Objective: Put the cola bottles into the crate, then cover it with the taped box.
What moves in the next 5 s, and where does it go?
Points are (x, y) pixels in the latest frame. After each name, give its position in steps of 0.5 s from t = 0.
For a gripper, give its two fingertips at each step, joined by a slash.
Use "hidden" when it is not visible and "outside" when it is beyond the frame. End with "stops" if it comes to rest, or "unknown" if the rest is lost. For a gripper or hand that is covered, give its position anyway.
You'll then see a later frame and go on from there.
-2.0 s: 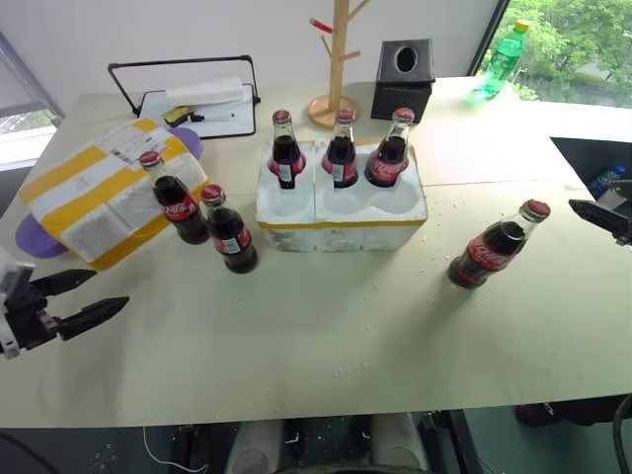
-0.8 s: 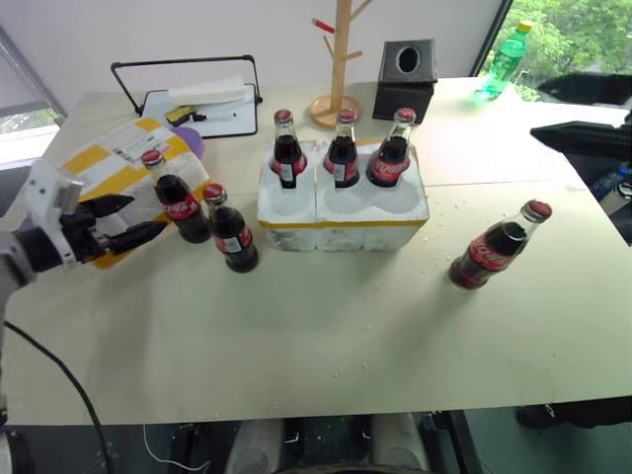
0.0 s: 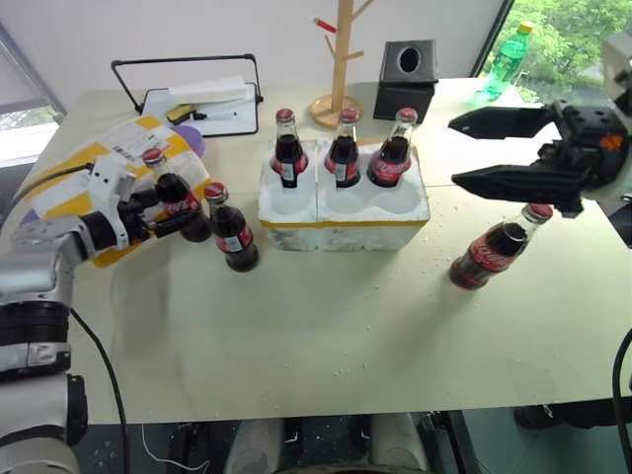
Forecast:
glass cola bottle: (178, 199) (175, 193) (191, 143) (238, 44) (361, 47) (398, 89) (382, 136) (373, 158) (357, 185) stops
left gripper: (170, 192)/(199, 212) (179, 192)/(205, 210) (197, 145)/(222, 166) (247, 42)/(273, 76) (375, 47)/(396, 79) (412, 100)/(426, 123) (393, 147)/(401, 166) (382, 166)/(390, 185) (385, 154)/(398, 181) (359, 74)/(383, 102) (199, 92)/(213, 135)
right gripper: (448, 124)/(451, 179) (445, 137)/(446, 187) (446, 144)/(443, 193) (444, 154)/(438, 200) (441, 151)/(433, 197) (443, 163)/(433, 206) (455, 157)/(440, 200) (462, 155)/(446, 197) (466, 148)/(449, 189) (469, 148)/(452, 188) (468, 153)/(456, 197)

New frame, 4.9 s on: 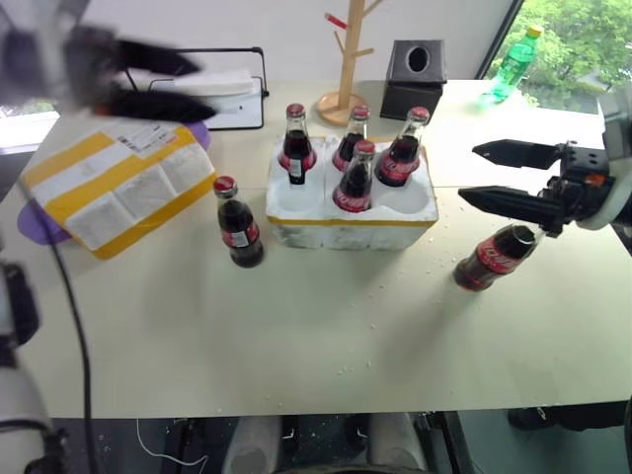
glass cola bottle: (236, 228) (236, 228) (236, 228) (236, 228) (225, 215) (263, 140) (291, 145) (297, 177) (297, 184) stops
left gripper: (201, 68)/(217, 113) (187, 186)/(198, 224) (212, 214)/(225, 250) (241, 212)/(258, 245) (233, 205)/(249, 235) (269, 137)/(285, 165) (298, 140)/(310, 172) (304, 166)/(313, 202) (267, 177)/(267, 220) (287, 219)/(290, 266) (296, 212)/(302, 257)
right gripper: (472, 149)/(457, 192) (451, 166)/(449, 216) (445, 168)/(443, 216) (444, 165)/(438, 210) (444, 161)/(437, 204) (448, 163)/(438, 205) (456, 166)/(442, 205) (456, 165)/(441, 205) (455, 170)/(439, 216) (481, 240)/(452, 276) (556, 280)/(512, 290)

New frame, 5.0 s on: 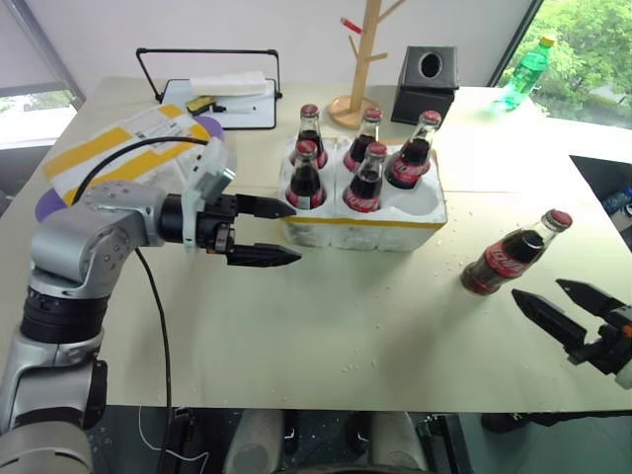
glass cola bottle: (499, 250) (499, 250) (506, 253) (515, 228) (507, 175) (454, 173) (417, 181) (407, 187) stops
white foam box with yellow tape: (120, 184) (120, 184) (120, 184) (120, 184) (120, 184) (120, 184) (120, 184) (120, 184) (120, 184) (119, 182) (122, 167)
left gripper: (296, 212)/(302, 257) (300, 213)/(306, 259) (299, 211)/(305, 257) (298, 209)/(306, 256) (294, 205)/(306, 251) (287, 200)/(302, 245) (271, 196)/(288, 238) (143, 226)/(181, 261) (36, 242)/(64, 271) (52, 219)/(69, 246) (54, 200)/(70, 222)
right gripper: (556, 280)/(512, 290) (544, 268)/(503, 269) (524, 253)/(481, 255) (513, 222)/(470, 229) (496, 175)/(455, 182) (446, 177)/(410, 186) (427, 172)/(392, 188) (458, 139)/(435, 170) (448, 139)/(443, 182) (441, 153)/(442, 211) (457, 150)/(451, 206)

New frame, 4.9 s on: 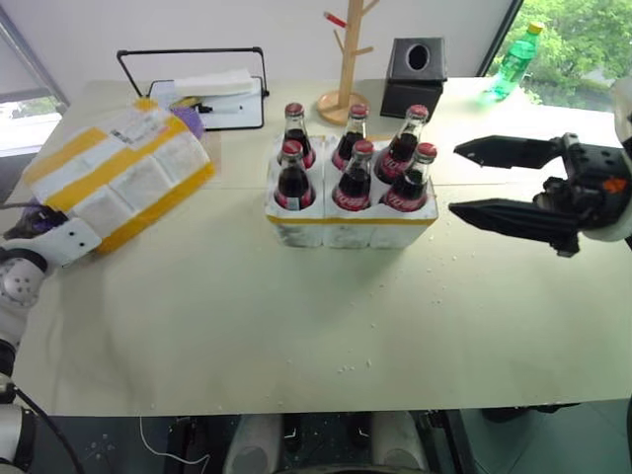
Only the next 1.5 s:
white foam box with yellow tape: (118, 177) (137, 127) (261, 55) (358, 72)
left gripper: (54, 211)/(70, 234) (52, 153)/(71, 174) (156, 65)/(172, 88) (234, 60)/(242, 83)
right gripper: (453, 149)/(448, 206) (474, 154)/(462, 206) (479, 161)/(462, 209) (481, 158)/(461, 206)

